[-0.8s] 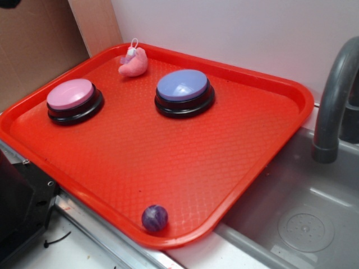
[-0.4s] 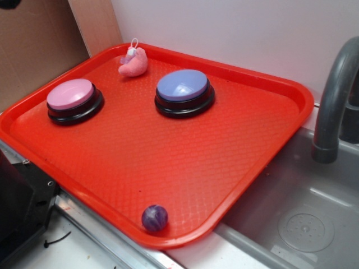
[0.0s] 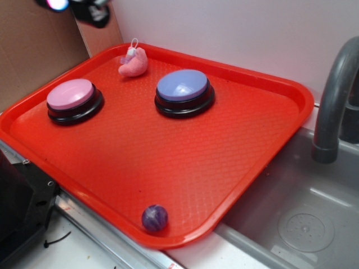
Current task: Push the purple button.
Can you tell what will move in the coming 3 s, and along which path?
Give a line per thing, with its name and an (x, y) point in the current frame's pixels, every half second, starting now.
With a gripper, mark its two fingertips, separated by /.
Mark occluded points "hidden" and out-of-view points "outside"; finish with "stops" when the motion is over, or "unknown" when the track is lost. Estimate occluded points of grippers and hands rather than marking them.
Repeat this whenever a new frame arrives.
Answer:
robot's right gripper: (63, 9)/(95, 20) (158, 41)/(189, 55) (168, 62)/(196, 75) (172, 67)/(199, 79) (164, 69)/(192, 82) (155, 45)/(181, 58) (148, 31)/(174, 44)

